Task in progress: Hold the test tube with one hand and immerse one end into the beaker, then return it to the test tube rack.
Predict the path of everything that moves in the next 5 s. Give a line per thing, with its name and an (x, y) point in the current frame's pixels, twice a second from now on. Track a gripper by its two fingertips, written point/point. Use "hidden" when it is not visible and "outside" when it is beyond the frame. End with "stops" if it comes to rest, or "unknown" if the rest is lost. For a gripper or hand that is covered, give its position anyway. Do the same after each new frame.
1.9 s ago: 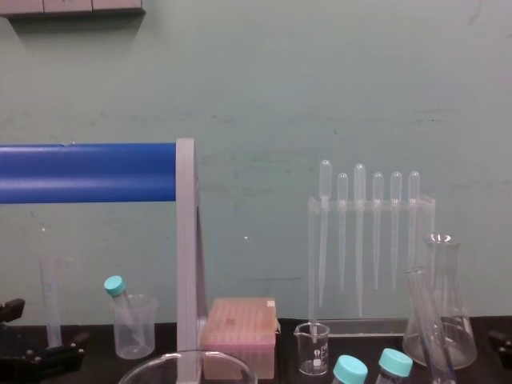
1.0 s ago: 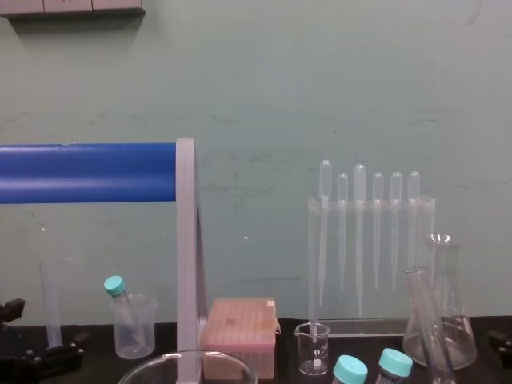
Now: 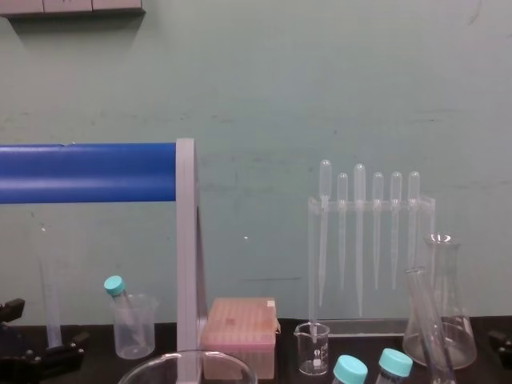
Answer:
glass test tube: (438, 357) (438, 357) (438, 357) (438, 357) (438, 357) (438, 357) (438, 357) (438, 357) (438, 355) (441, 349) (443, 342)
right gripper: (493, 338)/(510, 318) (494, 267)/(510, 253) (463, 173)/(507, 165) (426, 239)/(467, 222) (396, 292)/(437, 270) (383, 302)/(422, 280) (380, 304)/(419, 282) (381, 303)/(418, 282) (389, 296)/(415, 282) (395, 282)/(416, 272) (402, 268)/(417, 261)

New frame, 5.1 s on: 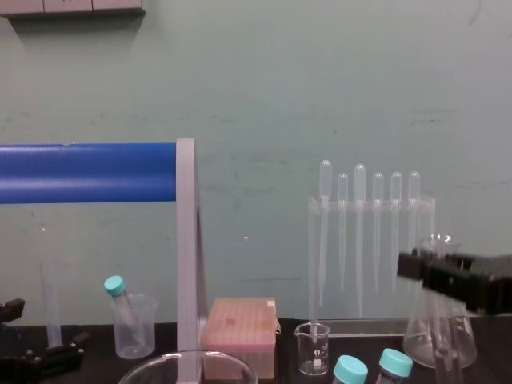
glass test tube: (444, 341) (453, 254) (429, 243) (425, 239) (426, 238) (426, 238) (426, 238) (383, 226) (275, 198) (201, 231) (173, 294)
right gripper: (403, 265)/(418, 259) (425, 155)/(439, 154) (405, 152)/(421, 150) (402, 149)/(417, 147) (403, 148)/(418, 146) (403, 147)/(418, 146) (403, 147)/(418, 146) (360, 131)/(375, 130) (251, 89)/(268, 90) (166, 124)/(184, 120) (128, 200)/(145, 191)

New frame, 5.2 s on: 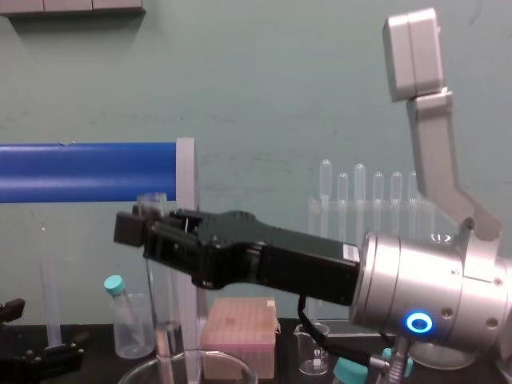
glass test tube: (167, 317) (172, 339) stops
right gripper: (121, 228)/(138, 218) (126, 261)/(142, 249) stops

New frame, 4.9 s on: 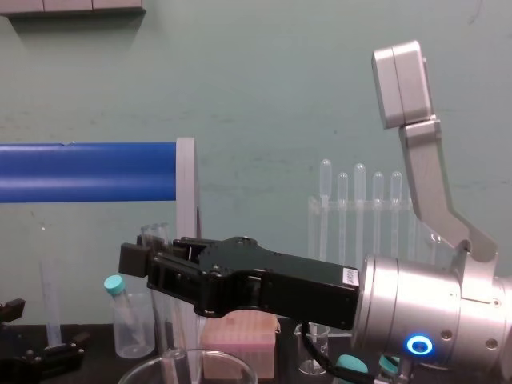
glass test tube: (172, 338) (172, 338) (172, 338) (172, 338) (172, 338) (172, 338) (172, 338) (172, 338) (170, 330) (237, 191) (389, 121)
right gripper: (126, 258)/(142, 247) (126, 258)/(142, 247) (126, 258)/(142, 247) (126, 258)/(142, 247) (126, 258)/(142, 247) (126, 258)/(142, 247) (126, 258)/(142, 247) (126, 258)/(142, 247) (123, 245)/(141, 234) (206, 95)/(224, 92) (371, 21)/(387, 23)

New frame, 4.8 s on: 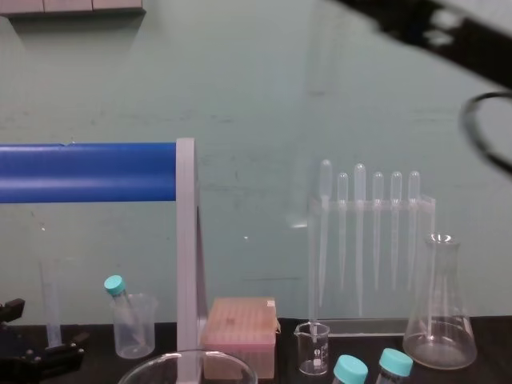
glass test tube: (318, 90) (496, 168) (490, 246) (481, 292) (470, 317) (458, 341) (454, 350) (450, 349) (444, 351) (439, 356) (438, 357)
right gripper: (301, 0)/(318, 0) (475, 54)/(490, 57) (463, 144)/(478, 143) (449, 199)/(464, 195) (435, 232)/(448, 226) (421, 264)/(433, 257) (415, 275)/(427, 268) (411, 273)/(430, 264) (407, 262)/(436, 250) (405, 243)/(443, 229) (470, 202)/(498, 190)

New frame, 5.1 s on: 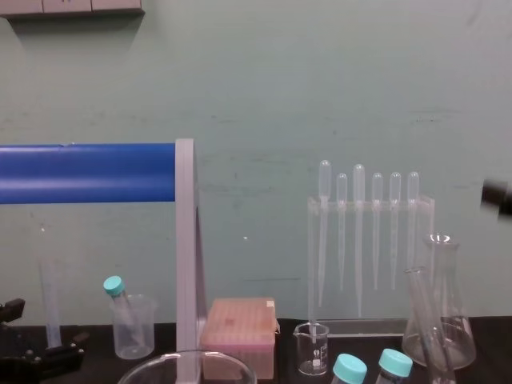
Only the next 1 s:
right gripper: (486, 193)/(510, 181) (444, 298)/(494, 281) (446, 290)/(497, 274)

